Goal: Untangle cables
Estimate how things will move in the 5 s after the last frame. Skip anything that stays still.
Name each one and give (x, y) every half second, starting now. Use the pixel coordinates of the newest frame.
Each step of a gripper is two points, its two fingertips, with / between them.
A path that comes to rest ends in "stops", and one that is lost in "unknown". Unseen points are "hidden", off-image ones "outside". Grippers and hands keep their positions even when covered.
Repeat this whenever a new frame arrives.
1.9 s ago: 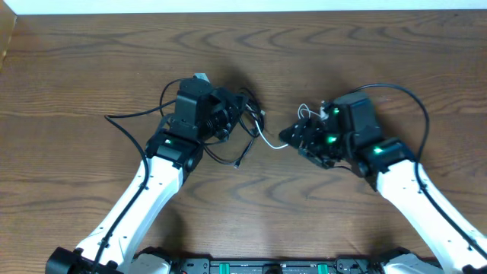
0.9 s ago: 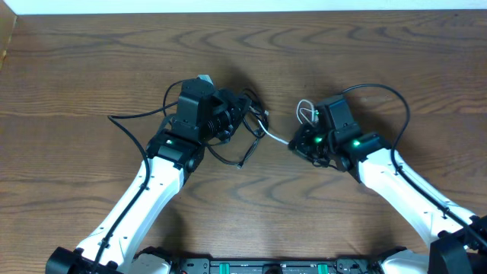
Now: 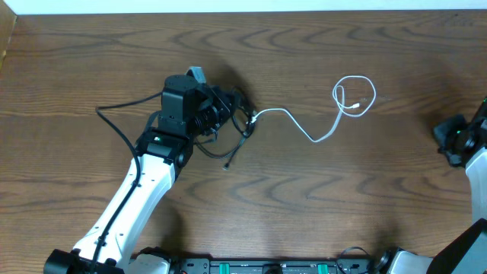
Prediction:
white cable: (329, 110) (332, 109) (334, 108) (332, 108) (329, 107) (327, 107) (329, 107) (333, 106) (342, 100) (344, 99) (354, 103)
black cable: (227, 124) (253, 124) (257, 123) (246, 121) (235, 118) stops
robot's left gripper: (237, 97)/(238, 96) (266, 109)/(267, 109) (273, 107)/(274, 107) (260, 111)/(262, 111) (262, 119)/(263, 118) (256, 129)/(258, 129) stops
robot's right gripper: (438, 132)/(442, 139) (337, 129)/(358, 145) (348, 137)/(356, 142) (367, 100)/(367, 100) (360, 116)/(375, 125) (281, 108)/(299, 124) (274, 111)/(274, 111) (321, 99)/(321, 99) (349, 94)/(357, 98) (346, 101)/(375, 118) (367, 108)/(376, 116)

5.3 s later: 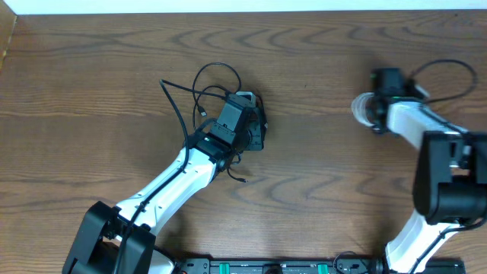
white cable: (368, 109) (473, 129) hidden hidden hidden hidden hidden hidden hidden hidden hidden
black cable: (234, 118) (234, 118) (234, 118) (234, 118) (234, 118) (234, 118) (234, 118) (235, 120) (255, 128) (273, 135) (283, 141)
robot's left gripper: (256, 130)/(257, 130) (255, 130)/(257, 130) (256, 129)/(257, 129) (255, 130)/(257, 130) (255, 130)/(257, 130) (255, 130)/(257, 130) (256, 131)/(257, 131) (256, 131)/(257, 131) (283, 133)/(284, 133) (313, 138)/(315, 138) (304, 153)/(308, 154)
robot's right gripper: (393, 120)/(393, 120) outside outside (423, 73)/(458, 98) (358, 87)/(395, 103) (358, 89)/(396, 104) (358, 89)/(396, 104) (358, 89)/(396, 104) (358, 89)/(396, 104) (358, 89)/(396, 104) (347, 91)/(382, 107)

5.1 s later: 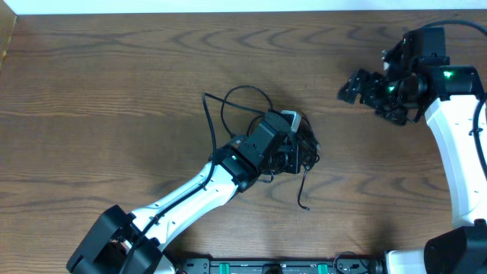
black cable: (285, 142) (288, 144) (288, 145) (284, 143) (281, 140) (277, 138) (281, 131) (284, 130) (291, 118) (317, 139) (318, 138)
robot's left gripper: (304, 153)/(308, 154) (281, 143)/(296, 145) (276, 136)/(299, 142) (285, 136)/(287, 136) (268, 128)/(270, 128) (234, 121)/(237, 120) (245, 133)/(247, 132) (272, 136)/(288, 134) (272, 142)/(273, 142) (275, 136)/(283, 135) (250, 148)/(281, 140)
robot's right gripper: (339, 94)/(372, 111) (334, 106)/(364, 122) (343, 143)/(378, 159) (324, 166)/(353, 182) (285, 157)/(311, 153) (281, 143)/(289, 139) (284, 110)/(284, 110) (282, 108)/(282, 108) (318, 98)/(318, 98) (320, 130)/(320, 130) (300, 144)/(339, 142)

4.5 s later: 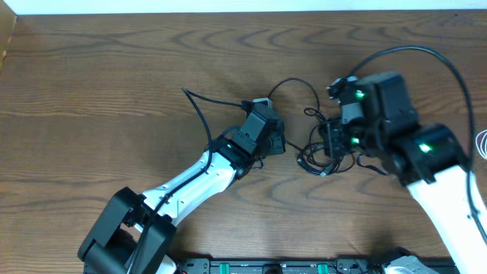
black cable: (317, 139) (318, 138) (320, 137) (314, 140) (301, 148) (290, 164) (278, 180) (275, 183) (279, 182) (281, 181) (284, 179)
robot's left gripper: (275, 136)/(283, 135) (250, 148)/(281, 140) (265, 146)/(294, 138) (268, 134)/(297, 129) (211, 91)/(237, 81) (199, 86)/(227, 77) (220, 112)/(248, 105) (219, 112)/(248, 105) (226, 117)/(253, 114) (260, 157)/(290, 176) (261, 175)/(275, 187)
robot's right gripper: (320, 130)/(320, 130) (300, 144)/(339, 142) (342, 154)/(376, 162) (333, 157)/(352, 159) (282, 163)/(299, 157) (274, 202)/(285, 191) (292, 196)/(322, 184) (291, 175)/(291, 175) (309, 147)/(320, 145) (327, 122)/(369, 119) (342, 123)/(387, 123)

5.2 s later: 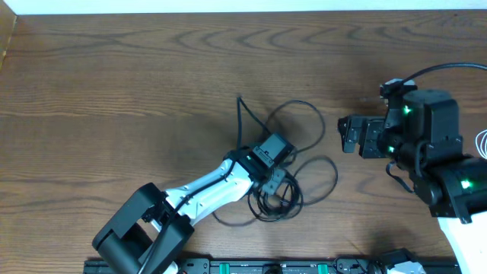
black cable: (287, 177) (259, 132) (279, 127) (277, 127) (271, 144) (264, 170) (264, 170) (265, 169) (268, 166) (271, 161) (272, 162)
robot's left gripper: (268, 172)/(270, 173) (243, 136)/(255, 118) (251, 127)/(280, 126) (203, 86)/(238, 81) (153, 88)/(189, 75) (182, 96)/(216, 88) (200, 106)/(232, 101) (209, 115)/(239, 110) (246, 128)/(272, 131) (243, 139)/(272, 146) (249, 148)/(277, 158)
robot's right gripper: (340, 122)/(383, 123) (328, 126)/(367, 132) (331, 130)/(371, 139) (293, 109)/(323, 120) (269, 149)/(271, 150) (276, 165)/(296, 157) (285, 199)/(302, 195) (287, 196)/(287, 196) (284, 166)/(284, 166) (287, 162)/(287, 162) (280, 163)/(280, 163)

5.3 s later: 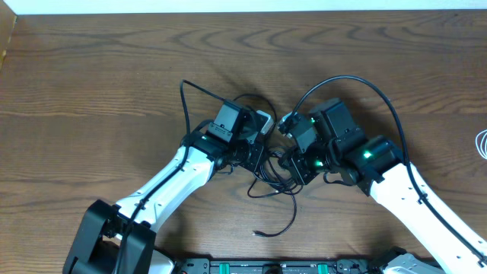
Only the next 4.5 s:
black cable: (272, 163) (270, 149) (258, 131) (251, 131) (238, 139) (227, 132) (220, 131) stops
robot's left gripper: (263, 153)/(268, 156) (255, 138)/(256, 138) (250, 113)/(251, 113) (189, 111)/(196, 106) (152, 133)/(168, 117) (159, 141)/(181, 120) (181, 144)/(204, 125) (205, 137)/(232, 125) (214, 137)/(245, 133) (222, 142)/(229, 141)
robot's right gripper: (280, 162)/(280, 162) (297, 177)/(297, 177) (309, 169)/(330, 169) (250, 147)/(277, 136) (237, 151)/(247, 145) (240, 117)/(240, 117) (261, 123)/(263, 122) (267, 119)/(288, 118) (267, 120)/(305, 120) (270, 123)/(308, 124)

